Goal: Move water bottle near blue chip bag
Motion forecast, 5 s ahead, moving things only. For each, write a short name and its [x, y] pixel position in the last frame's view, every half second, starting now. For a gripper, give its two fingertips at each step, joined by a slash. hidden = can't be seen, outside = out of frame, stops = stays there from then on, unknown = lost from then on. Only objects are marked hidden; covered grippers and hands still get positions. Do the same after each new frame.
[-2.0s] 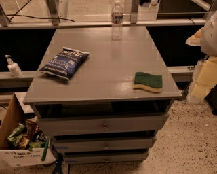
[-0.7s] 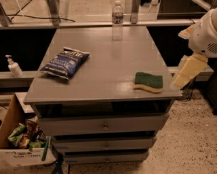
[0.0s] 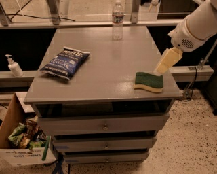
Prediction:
robot gripper with yellow fingers: [156, 73]/[169, 35] [144, 65]/[159, 34] [134, 56]/[149, 31] [132, 56]/[147, 30] [129, 53]/[145, 28] [122, 46]/[139, 25] [117, 42]/[135, 23] [111, 37]/[130, 21] [105, 31]/[125, 17] [103, 26]/[119, 15] [107, 22]/[110, 19]

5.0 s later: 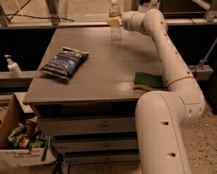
clear plastic water bottle: [115, 21] [122, 19] [120, 20] [112, 23] [99, 28] [89, 33] [88, 42] [90, 43] [91, 43] stops
robot gripper with yellow fingers: [107, 22]/[110, 19] [116, 19]/[118, 16] [114, 21]/[116, 17] [106, 23]/[108, 19] [92, 27]/[94, 23] [83, 32]/[85, 27] [82, 41]/[85, 35] [84, 43]/[87, 37] [85, 43]/[88, 38] [86, 45]/[90, 36] [86, 48]/[94, 35]

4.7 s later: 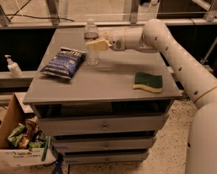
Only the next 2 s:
robot gripper with yellow fingers: [86, 46]/[90, 36] [86, 50]/[95, 34] [87, 53]/[101, 32] [97, 51]/[111, 30] [112, 48]/[127, 27]

